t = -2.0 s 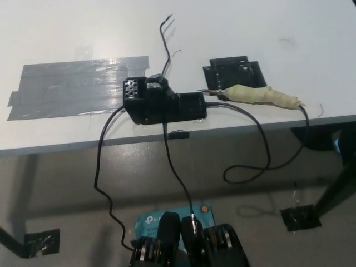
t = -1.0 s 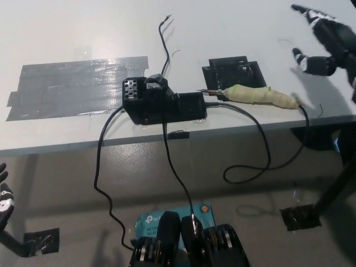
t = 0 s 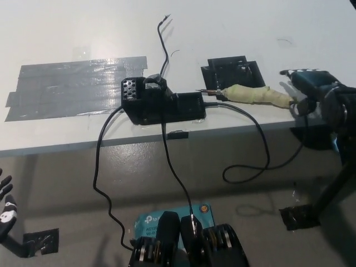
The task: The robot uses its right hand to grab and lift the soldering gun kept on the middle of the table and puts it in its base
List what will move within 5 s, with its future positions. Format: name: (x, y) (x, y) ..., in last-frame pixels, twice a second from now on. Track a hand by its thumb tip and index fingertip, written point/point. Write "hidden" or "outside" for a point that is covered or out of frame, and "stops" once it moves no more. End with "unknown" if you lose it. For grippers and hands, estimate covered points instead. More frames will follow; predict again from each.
yellow tape-wrapped soldering iron: (255, 96) (255, 96) (252, 96) (247, 97) (248, 98) (249, 98) (249, 99) (248, 98) (248, 98) (251, 92) (256, 82)
right robot hand: (292, 106)/(280, 73) (276, 110)/(269, 83) (268, 111)/(262, 87) (262, 111)/(256, 88) (262, 112)/(256, 89) (261, 112)/(257, 89) (260, 113)/(257, 90) (259, 112)/(254, 89) (260, 111)/(255, 91) (263, 107)/(262, 88) (269, 99)/(271, 82)
left robot hand: (9, 197)/(1, 170) (15, 199)/(6, 173) (25, 200)/(17, 174) (35, 202)/(27, 177) (40, 206)/(34, 183) (48, 212)/(44, 190) (56, 222)/(54, 201) (66, 229)/(67, 207) (73, 236)/(72, 208) (75, 239)/(74, 210) (74, 241)/(73, 212)

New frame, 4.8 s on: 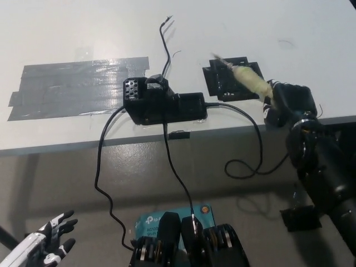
yellow tape-wrapped soldering iron: (254, 83) (258, 81) (256, 78) (243, 58) (226, 55) (226, 61) (222, 65) (218, 68) (222, 73) (215, 79) (208, 77)
right robot hand: (267, 101)/(269, 83) (271, 98)/(273, 81) (273, 94)/(270, 74) (264, 70)/(253, 49) (251, 64)/(235, 44) (250, 70)/(234, 50) (245, 74)/(230, 54) (242, 78)/(226, 58) (248, 83)/(230, 61) (241, 90)/(223, 68) (234, 90)/(216, 67)
left robot hand: (74, 240)/(73, 212) (73, 241)/(74, 212) (73, 241)/(74, 211) (75, 241)/(76, 212) (81, 250)/(82, 222) (84, 254)/(86, 225) (85, 254)/(87, 225) (86, 253)/(87, 225) (87, 251)/(88, 223) (90, 251)/(91, 223) (92, 252)/(94, 224)

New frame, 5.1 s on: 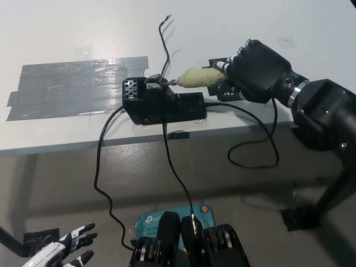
yellow tape-wrapped soldering iron: (207, 77) (201, 74) (197, 72) (191, 70) (179, 65) (177, 70) (180, 68) (182, 67) (186, 67) (182, 68) (182, 67)
right robot hand: (233, 89)/(215, 66) (227, 84)/(208, 63) (223, 81)/(204, 61) (219, 77)/(199, 58) (202, 66)/(182, 51) (202, 72)/(180, 57) (195, 84)/(162, 60) (175, 91)/(134, 57) (201, 129)/(162, 93) (302, 217)/(285, 175) (350, 260)/(345, 226)
left robot hand: (92, 253)/(94, 225) (101, 258)/(103, 230) (110, 263)/(112, 234) (114, 264)/(116, 234) (114, 263)/(116, 234) (116, 263)/(118, 234) (117, 264)/(118, 234) (116, 264)/(118, 234) (115, 265)/(117, 236) (110, 261)/(111, 236) (105, 258)/(106, 237)

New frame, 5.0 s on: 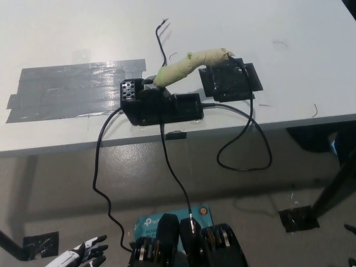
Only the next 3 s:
right robot hand: (350, 260)/(345, 226) outside (353, 240)/(353, 209) (346, 233)/(347, 205) (343, 229)/(342, 202) (341, 233)/(340, 205) (338, 236)/(337, 207)
left robot hand: (105, 258)/(106, 237) (95, 247)/(96, 226) (91, 243)/(91, 222) (87, 242)/(87, 223) (84, 242)/(85, 225) (82, 245)/(82, 228) (79, 247)/(80, 230)

